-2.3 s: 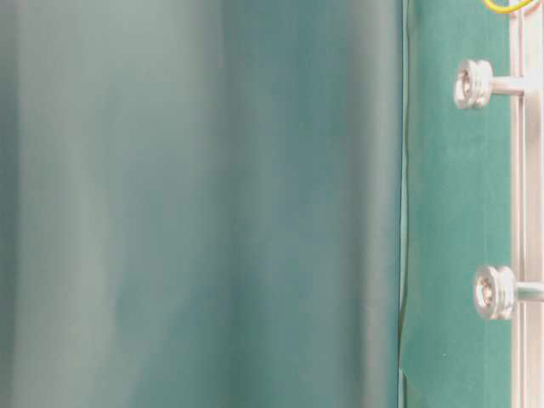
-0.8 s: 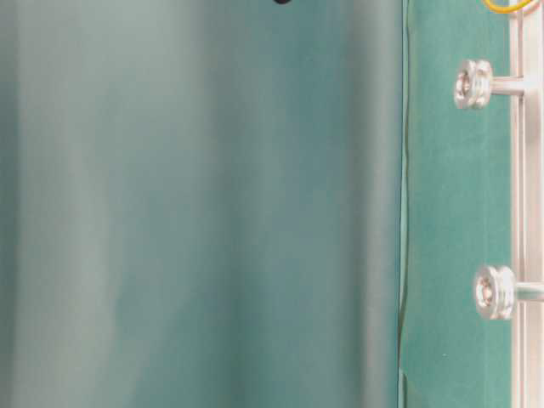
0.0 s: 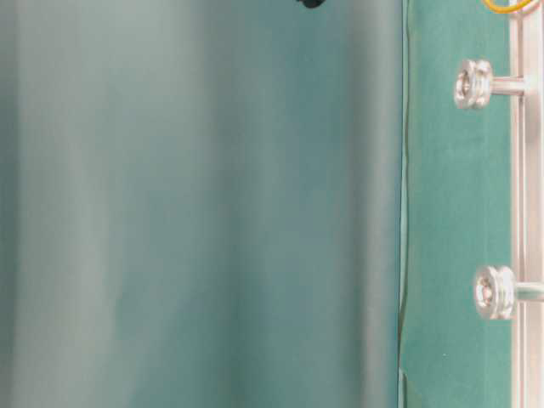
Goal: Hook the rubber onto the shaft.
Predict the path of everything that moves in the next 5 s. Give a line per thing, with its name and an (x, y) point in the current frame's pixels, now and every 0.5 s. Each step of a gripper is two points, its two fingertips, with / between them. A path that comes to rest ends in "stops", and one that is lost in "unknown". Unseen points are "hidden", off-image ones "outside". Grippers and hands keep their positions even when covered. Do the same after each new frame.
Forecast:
yellow-orange rubber band: (508, 5) (516, 8) (514, 8) (435, 8) (407, 12) (410, 11) (405, 23) (402, 78) (402, 87) (410, 87) (442, 87)
black robot gripper: outside outside outside outside outside outside outside (432, 19)/(430, 30) (432, 38)/(429, 50) (441, 36)/(439, 49) (477, 32)/(475, 44)

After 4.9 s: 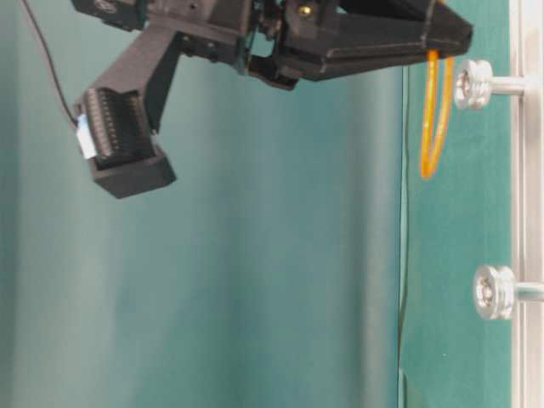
yellow-orange rubber band: (438, 85) (452, 91) (454, 91) (461, 88) (462, 91) (468, 78) (475, 77) (477, 72) (476, 81) (463, 118) (448, 131)
black robot gripper: (472, 31)/(469, 43) (493, 35)/(490, 48) (496, 31)/(494, 44) (504, 25)/(501, 38) (504, 25)/(501, 40) (518, 15)/(515, 29) (537, 16)/(534, 32) (541, 13)/(539, 30) (542, 33)/(538, 48) (512, 137)/(507, 149) (477, 191)/(471, 202)

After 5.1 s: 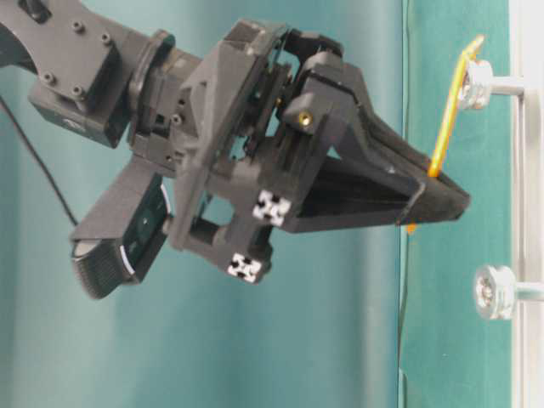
yellow-orange rubber band: (445, 132) (457, 95) (449, 106) (442, 121) (445, 154) (448, 167) (452, 177) (457, 184) (461, 187) (466, 190) (472, 193)
black robot gripper: (469, 198)/(463, 210) (463, 173)/(458, 185) (450, 198)/(445, 209) (440, 226)/(435, 237) (445, 267)/(441, 277) (452, 288)/(449, 299) (461, 304)/(458, 315) (473, 314)/(470, 326) (484, 320)/(481, 331) (495, 326)/(493, 338) (509, 331)/(506, 343)

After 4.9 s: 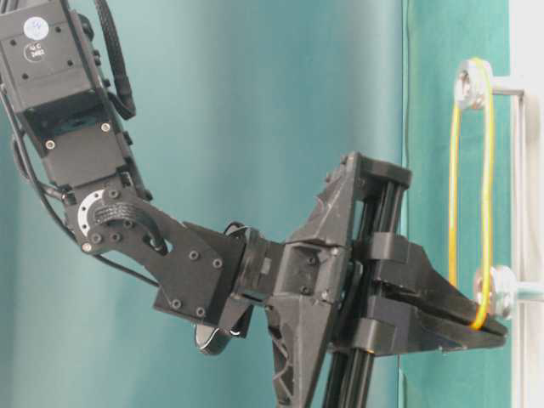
yellow-orange rubber band: (471, 192) (477, 196) (479, 198) (481, 199) (483, 200) (485, 200) (488, 200) (491, 199) (499, 192) stops
black robot gripper: (507, 330)/(504, 342) (519, 339)/(516, 350) (524, 342)/(521, 353) (527, 344)/(525, 356) (532, 346)/(529, 357) (537, 347)/(534, 358) (542, 345)/(541, 357) (542, 342)/(542, 354) (542, 310)/(542, 323) (542, 270)/(542, 287) (542, 227)/(542, 246)

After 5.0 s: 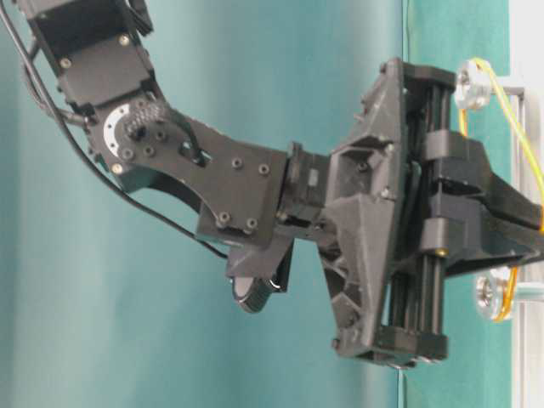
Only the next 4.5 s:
yellow-orange rubber band: (502, 189) (502, 189) (500, 189) (497, 189) (490, 189) stops
black robot gripper: (542, 227)/(542, 246) (542, 229)/(542, 247) (542, 223)/(542, 263) (542, 207)/(542, 285) (510, 195)/(511, 287) (424, 178)/(418, 264) (335, 151)/(320, 230) (300, 137)/(286, 209) (291, 135)/(284, 197) (286, 134)/(282, 190)

